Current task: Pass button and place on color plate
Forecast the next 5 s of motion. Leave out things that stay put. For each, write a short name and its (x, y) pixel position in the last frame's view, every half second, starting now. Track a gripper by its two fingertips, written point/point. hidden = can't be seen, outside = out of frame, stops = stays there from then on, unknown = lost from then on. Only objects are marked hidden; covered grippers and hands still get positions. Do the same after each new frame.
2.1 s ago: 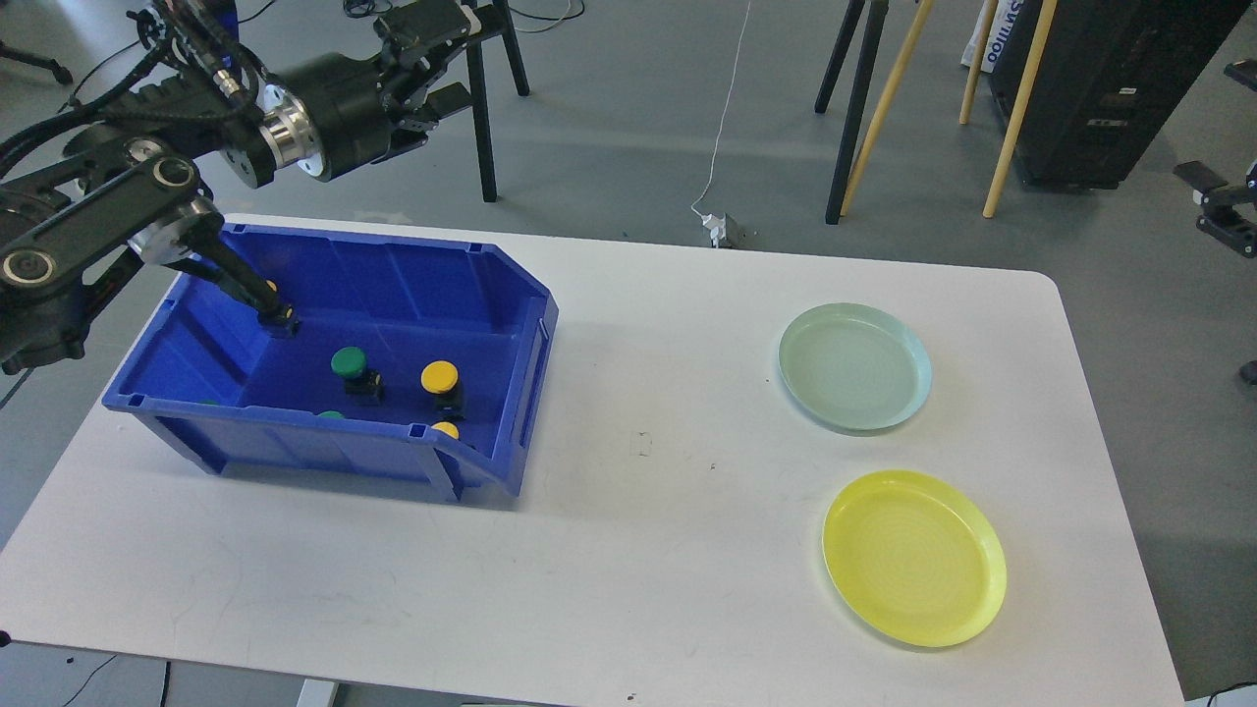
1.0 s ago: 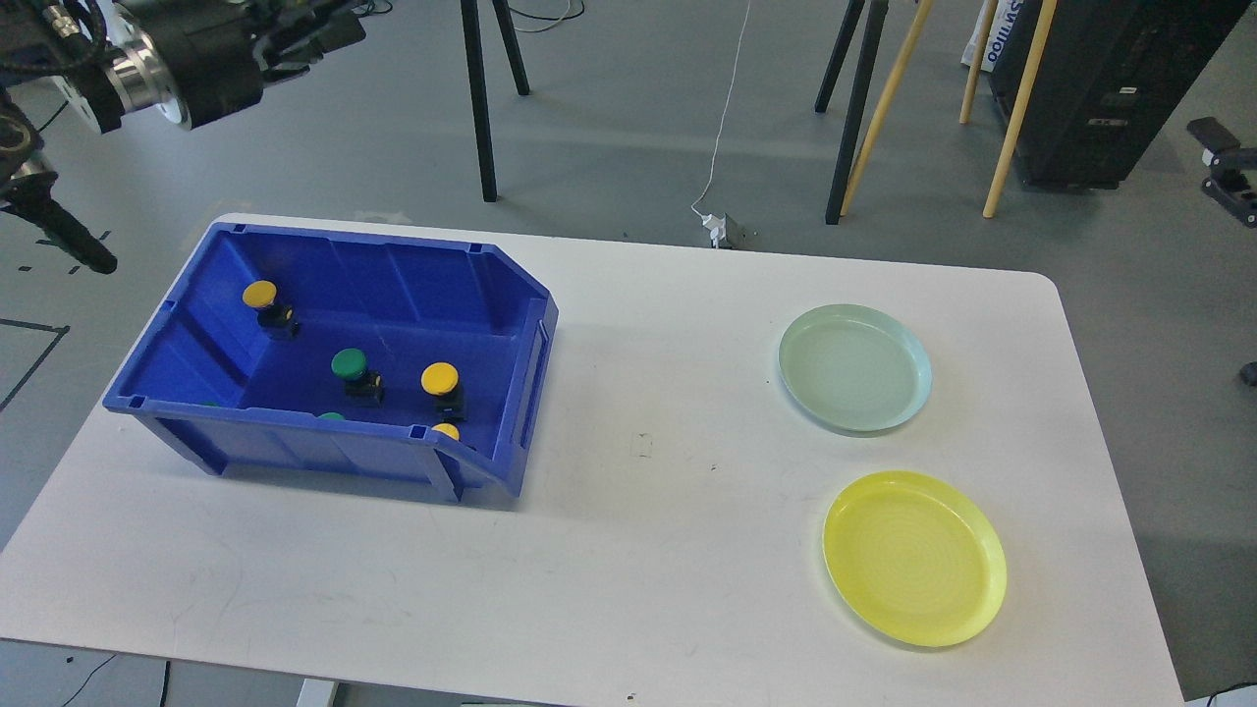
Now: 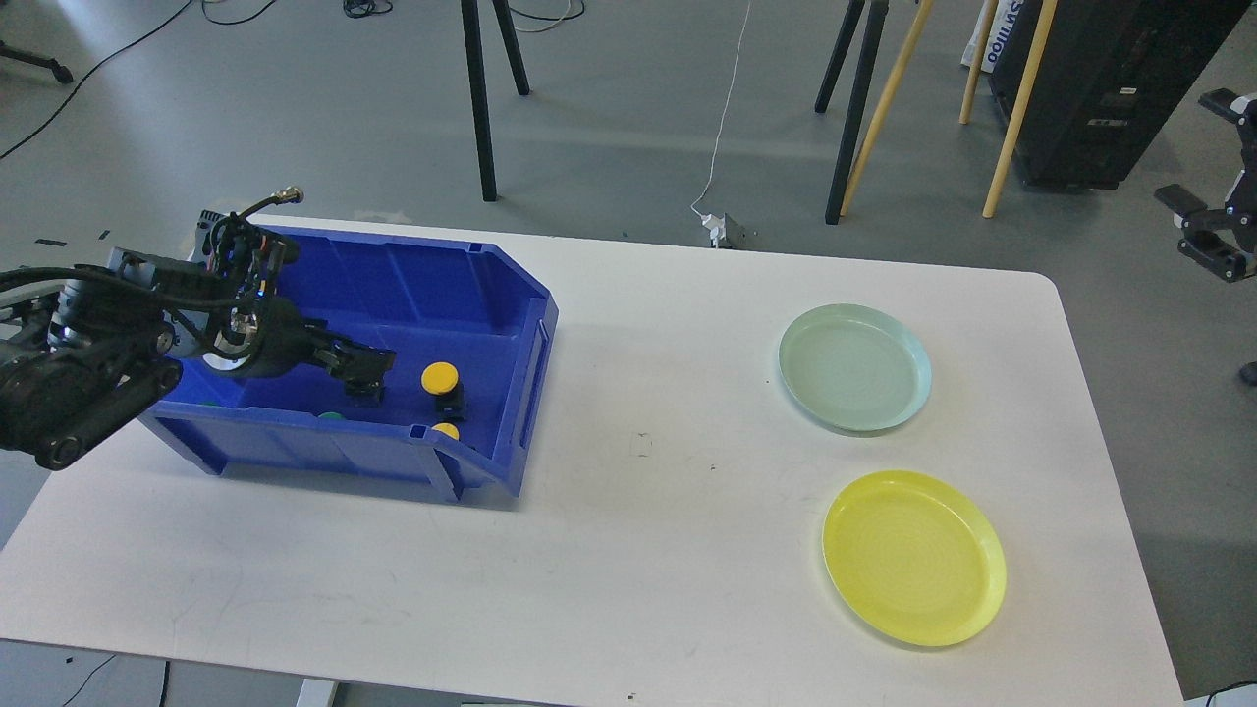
green push button: (357, 373) (357, 373) (357, 373) (350, 351) (359, 260) (489, 48) (703, 1) (758, 4) (779, 2) (795, 0) (798, 0)
robot's left gripper: (376, 361)/(311, 334) (371, 367)/(304, 348) (368, 373)/(326, 361) (353, 369)/(337, 364) (333, 281)/(315, 277) (473, 16)/(458, 26) outside/(666, 9) outside/(711, 15) outside/(728, 10) outside/(740, 7) outside/(712, 33)
robot's right gripper: (1210, 100)/(1166, 186) (1197, 113)/(1157, 198) (1185, 122)/(1149, 205) (1186, 122)/(1150, 205) (1158, 115)/(1122, 198) (1044, 31)/(997, 123) outside/(859, 70) outside/(789, 46) outside/(754, 11) outside outside

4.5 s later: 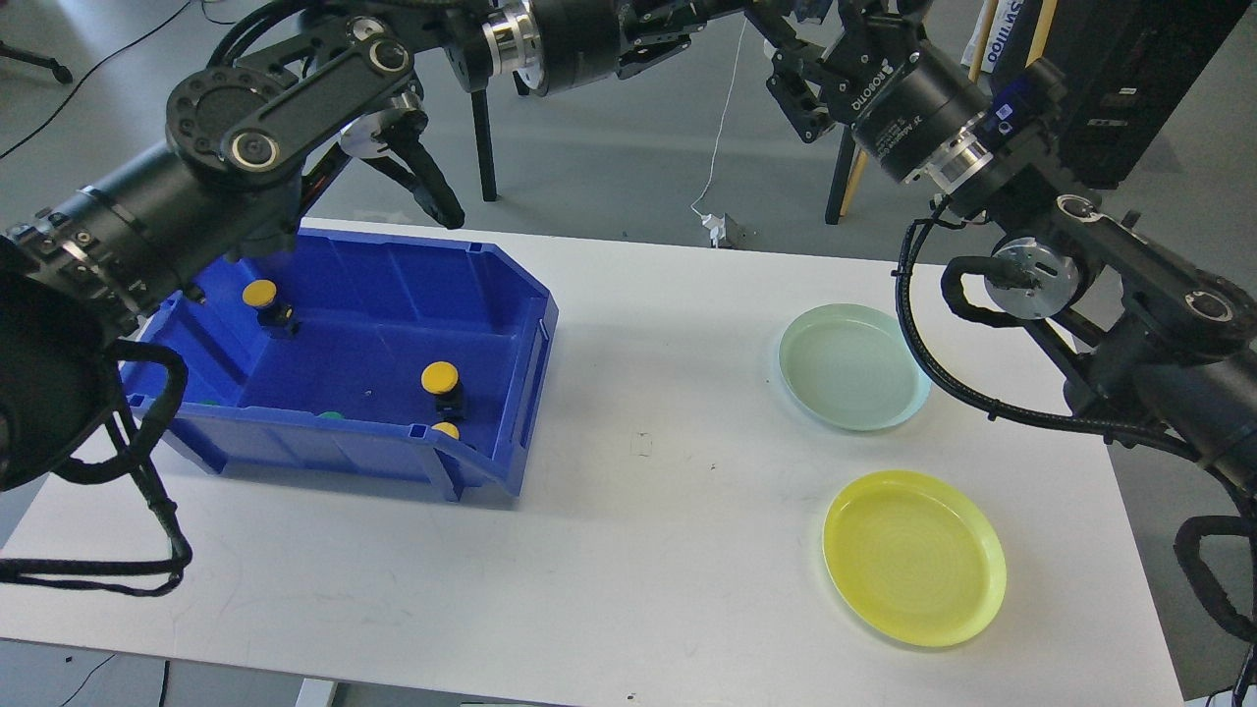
green push button: (795, 0) (798, 0) (801, 0) (841, 129) (875, 303) (869, 351) (848, 374) stops
robot's left gripper: outside/(740, 7) outside/(711, 34) outside/(683, 47) outside/(524, 50) outside outside (444, 84)/(393, 119) (420, 355)/(360, 318) (448, 378)/(389, 344) (462, 390)/(412, 359) (438, 378)/(433, 375)
robot's right gripper: outside outside outside (881, 76)/(874, 92) (890, 305)/(891, 333) (885, 304)/(889, 357) (935, 267)/(938, 327) (1049, 228)/(1047, 292) (1086, 231)/(1084, 296) stops

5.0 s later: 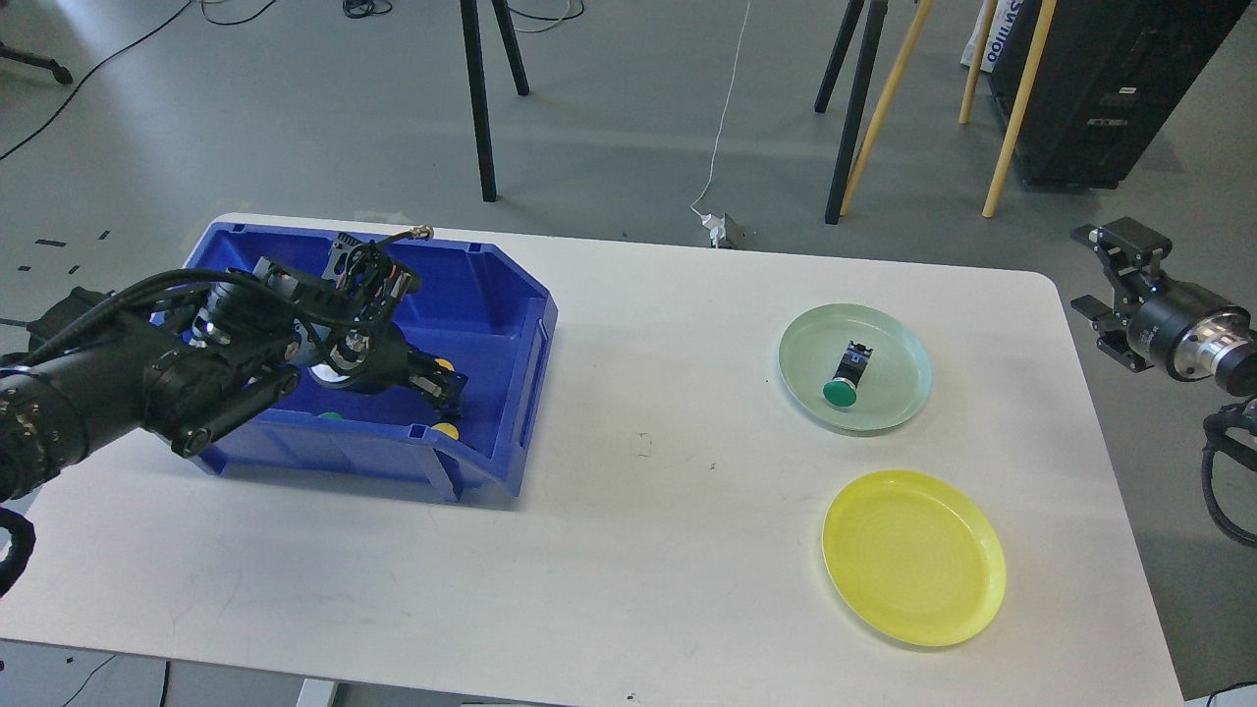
yellow push button: (444, 383) (510, 250) (577, 116) (661, 37) (684, 26) (703, 28) (689, 31) stops
robot's left gripper: (438, 378)/(433, 375) (408, 297)/(403, 295) (497, 43)/(493, 46) (631, 18)/(627, 21) (668, 7)/(664, 12) (674, 8)/(670, 12) (664, 6)/(660, 10) (671, 3)/(654, 24) (666, 8)/(653, 24) stops
robot's right gripper: (1080, 234)/(1079, 298) (1068, 213)/(1066, 278) (969, 63)/(943, 140) outside/(735, 85) outside/(688, 84) outside/(673, 68) (685, 7)/(677, 32) (683, 8)/(678, 25) (683, 3)/(678, 20) outside/(681, 25) outside/(695, 48)

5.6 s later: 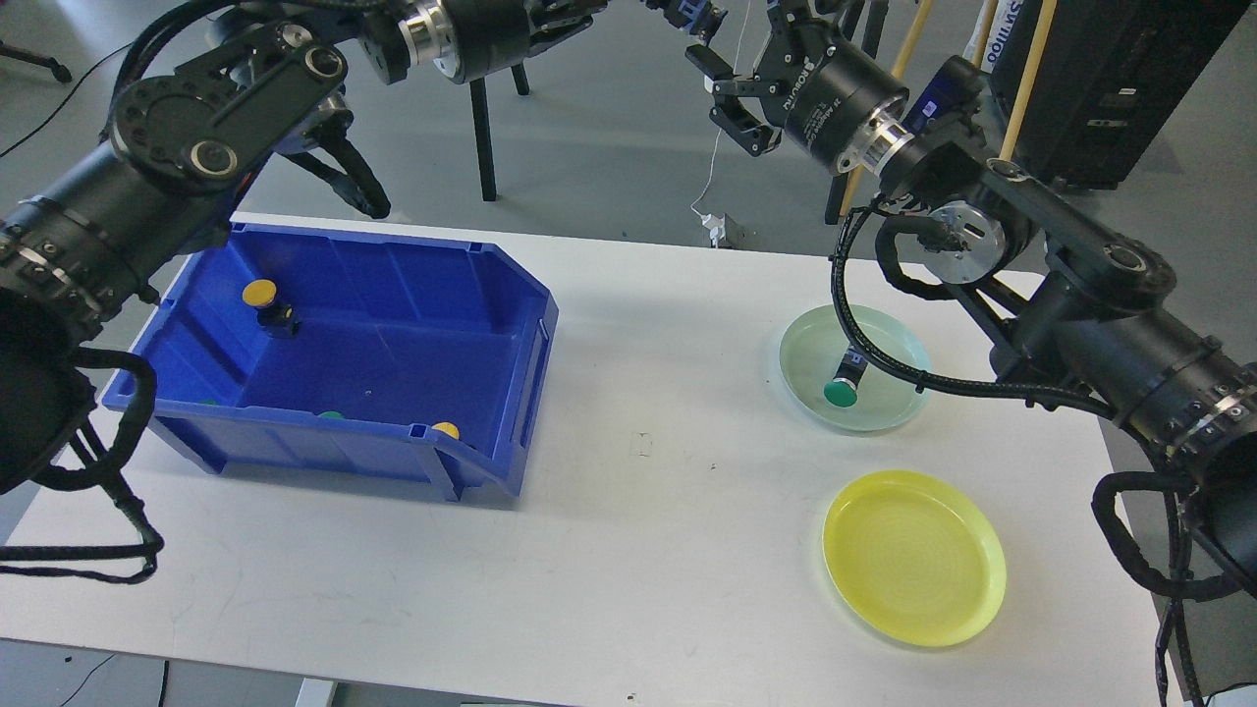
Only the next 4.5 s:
yellow push button: (680, 4) hidden hidden hidden hidden hidden (919, 334) (922, 460) (894, 520) (875, 524)
robot's left gripper: outside outside outside outside outside/(588, 2) outside outside outside outside outside
robot's right gripper: outside/(692, 43) outside/(692, 23) outside outside outside outside (956, 340)/(955, 352) (987, 485)/(991, 529) (983, 466)/(991, 543) (1088, 138)/(1045, 226)

